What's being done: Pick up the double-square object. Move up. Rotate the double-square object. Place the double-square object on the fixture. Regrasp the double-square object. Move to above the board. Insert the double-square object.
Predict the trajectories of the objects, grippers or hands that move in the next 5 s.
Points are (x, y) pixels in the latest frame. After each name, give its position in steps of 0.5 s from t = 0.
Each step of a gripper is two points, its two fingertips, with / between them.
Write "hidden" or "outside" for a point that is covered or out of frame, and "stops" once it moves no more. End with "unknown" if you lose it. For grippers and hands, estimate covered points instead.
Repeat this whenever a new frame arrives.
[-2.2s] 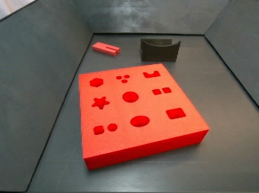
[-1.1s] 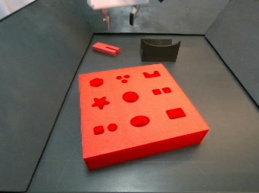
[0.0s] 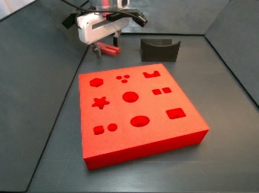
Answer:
red double-square peg: (106, 49) (107, 50) (107, 50) (108, 46) (107, 35) (114, 21) (115, 21) (115, 21) (115, 21) stops
gripper: (116, 47)/(101, 56) (113, 49)/(106, 52) (113, 50)/(107, 53) (114, 47)/(108, 51) (114, 36)/(107, 39) (120, 21)/(113, 25) (121, 22)/(112, 25) (121, 23)/(111, 24) (121, 24)/(111, 24) (121, 24)/(112, 23) (120, 25)/(113, 22)

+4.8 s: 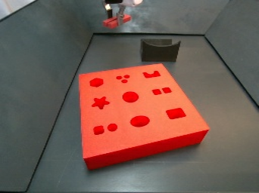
red double-square peg: (117, 21) (118, 21) (118, 21) (118, 22) (118, 22) (118, 23) (117, 24) (116, 25) (115, 27) (115, 35) (116, 43)
gripper: (120, 25)/(112, 23) (119, 25)/(114, 22) (117, 26)/(115, 22) (115, 26)/(117, 22) (114, 25)/(119, 22) (112, 25)/(120, 22) (111, 25)/(121, 22) (111, 24)/(122, 23) (111, 27)/(121, 26) (111, 40)/(121, 39) (112, 49)/(121, 48)

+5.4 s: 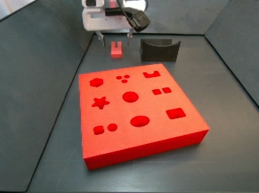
gripper: (107, 46)/(128, 45) (106, 34)/(128, 32) (104, 23)/(127, 21) (105, 28)/(126, 22) (108, 29)/(124, 21) (111, 30)/(120, 21) (115, 30)/(117, 21) (119, 30)/(113, 21) (123, 29)/(109, 22) (126, 27)/(106, 23) (127, 26)/(105, 25)

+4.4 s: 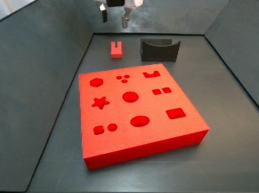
red double-square peg: (117, 50) (117, 50) (117, 50) (117, 50) (117, 50) (115, 49) (114, 39) (114, 26) (113, 12) (114, 2) (123, 0)
gripper: (125, 28)/(107, 23) (127, 26)/(105, 24) (128, 25)/(104, 25) (127, 35)/(105, 36) (127, 46)/(106, 46) (121, 50)/(112, 50) (121, 39)/(111, 40) (122, 29)/(111, 29) (121, 13)/(110, 13) outside/(110, 0) outside

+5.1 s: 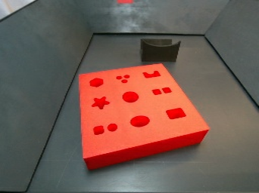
red double-square peg: (125, 0) (138, 0) (147, 0) (154, 0) (161, 0) (161, 13) (160, 32) (160, 44) stops
gripper: outside outside (152, 1)/(140, 1) (160, 2)/(148, 2) (168, 2)/(156, 2) (166, 19)/(155, 19) (164, 38)/(154, 37) (165, 47)/(155, 46) (173, 38)/(150, 38) (177, 20)/(152, 20) (183, 5)/(155, 3)

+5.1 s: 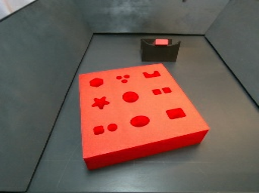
gripper: (184, 1)/outside (186, 2)/outside (184, 2)/outside outside outside outside (178, 1)/outside (173, 22)/(148, 21) (171, 37)/(147, 37) (171, 43)/(148, 43) (164, 40)/(154, 40)

